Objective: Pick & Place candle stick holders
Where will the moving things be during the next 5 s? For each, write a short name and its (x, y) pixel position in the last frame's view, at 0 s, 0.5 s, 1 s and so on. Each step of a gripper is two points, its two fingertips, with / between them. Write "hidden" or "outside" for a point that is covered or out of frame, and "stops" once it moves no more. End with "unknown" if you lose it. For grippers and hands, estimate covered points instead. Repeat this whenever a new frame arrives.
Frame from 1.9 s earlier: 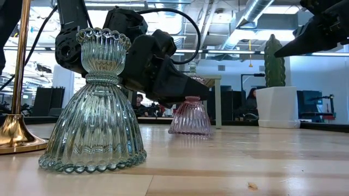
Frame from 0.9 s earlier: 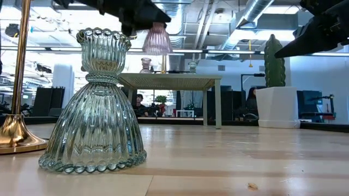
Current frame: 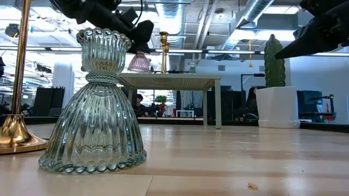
pink ribbed glass candle holder: (140, 58) (142, 64) (144, 63) (144, 63) (144, 63) (145, 63) (145, 63) (143, 64) stops
robot's left gripper: (143, 55)/(148, 54) (142, 68)/(148, 67) (144, 68)/(151, 67) (141, 64)/(153, 62) (138, 50)/(146, 46) (135, 37)/(140, 33) (149, 61)/(149, 61) (149, 67)/(149, 67) (149, 69)/(149, 69) (157, 35)/(157, 35) (147, 7)/(147, 7)

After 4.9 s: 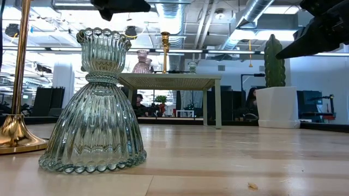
pale green ribbed glass candle holder: (97, 112) (97, 112) (97, 112) (97, 112) (97, 112) (97, 112) (97, 112) (97, 112) (97, 112) (95, 112) (86, 112)
robot's left gripper: (149, 11)/(149, 11) (131, 22)/(131, 22) (120, 34)/(120, 34) (96, 31)/(95, 31) (92, 37)/(92, 37) stops
robot's right gripper: (277, 57)/(277, 57) (277, 57)/(277, 57) (278, 53)/(278, 53) (268, 30)/(268, 30) (234, 49)/(234, 49) (192, 89)/(192, 89) (171, 86)/(168, 87) (157, 66)/(144, 79) (154, 56)/(138, 73) (126, 101)/(119, 110) (127, 77)/(114, 99)

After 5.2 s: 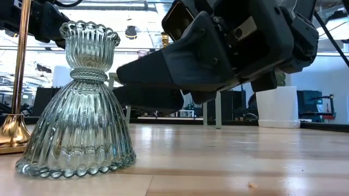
pale green ribbed glass candle holder: (82, 112) (75, 112) (74, 112) (74, 112) (74, 112) (72, 112) (65, 112) stops
robot's left gripper: (93, 37)/(92, 37) (92, 38)/(92, 38) (92, 38)/(92, 38) (92, 38)/(92, 38) (92, 38)/(92, 38) (92, 38)/(92, 38) (92, 38)/(92, 38) (92, 38)/(92, 38) (91, 37)/(91, 37) (91, 41)/(91, 40) (80, 44)/(80, 44)
robot's right gripper: (124, 70)/(111, 94) (111, 53)/(102, 80) (112, 47)/(101, 78) (114, 77)/(106, 97) (117, 87)/(108, 104) outside/(107, 41) outside/(99, 14) (113, 27)/(110, 62) (121, 87)/(119, 102) (102, 64)/(102, 88) (97, 9)/(94, 41)

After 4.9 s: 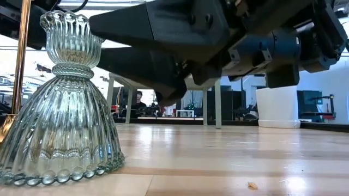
robot's left gripper: (83, 46)/(83, 46) (77, 42)/(77, 42) (77, 42)/(77, 42) (77, 42)/(77, 42) (78, 42)/(77, 42) (78, 42)/(77, 42) (60, 53)/(60, 53) (54, 58)/(54, 58) (59, 55)/(59, 55) (25, 59)/(25, 59) outside
robot's right gripper: (97, 21)/(94, 52) outside outside outside/(143, 10) (142, 27)/(136, 35) (130, 2)/(124, 12) (143, 19)/(143, 19) (162, 15)/(162, 15) (210, 16)/(210, 16) (236, 34)/(236, 34) (235, 26)/(235, 26)

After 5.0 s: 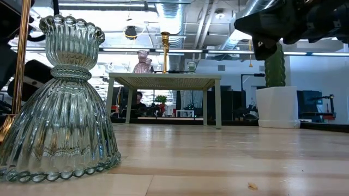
tall gold candlestick: (19, 101) (19, 101) (28, 93) (51, 74) (74, 54) (141, 19) (165, 35) (184, 48) (185, 50) stops
robot's left gripper: outside (33, 106)/(4, 97) (54, 114)/(12, 103) (45, 100)/(43, 99) (94, 78)/(93, 78) (152, 9)/(152, 9) (187, 52)/(187, 51) (189, 62)/(190, 62) (188, 62)/(188, 62) (191, 67)/(192, 66) (193, 64)/(198, 62)
robot's right gripper: (235, 26)/(235, 26) (235, 25)/(235, 25) (235, 25)/(235, 25) (235, 25)/(235, 25) (235, 31)/(235, 31) (239, 52)/(239, 52) (238, 65)/(238, 65) (250, 66)/(250, 66) (250, 67)/(250, 67) stops

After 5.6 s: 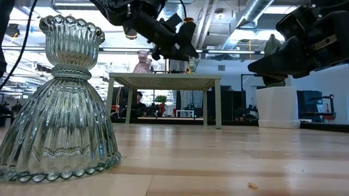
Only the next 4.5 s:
tall gold candlestick: (188, 49) (188, 46) (188, 46) (188, 46) (188, 46) (188, 46) (187, 48) (186, 49) (179, 50) (182, 48)
medium gold candlestick: (169, 55) (169, 55) (169, 55) (169, 55) (169, 55) (169, 55) (169, 55) (168, 55) (161, 56) (161, 56)
robot's left gripper: (187, 60)/(196, 57) (180, 46)/(188, 44) (179, 38)/(183, 37) (160, 40)/(160, 40) (129, 35)/(129, 35) (124, 36)/(124, 36) stops
robot's right gripper: (248, 69)/(248, 69) (248, 69)/(248, 69) (238, 61)/(238, 61) (200, 54)/(200, 54) (189, 63)/(189, 63) (183, 68)/(183, 68) (188, 70)/(188, 70) (186, 71)/(186, 71) (175, 75)/(175, 75) (188, 40)/(188, 40)

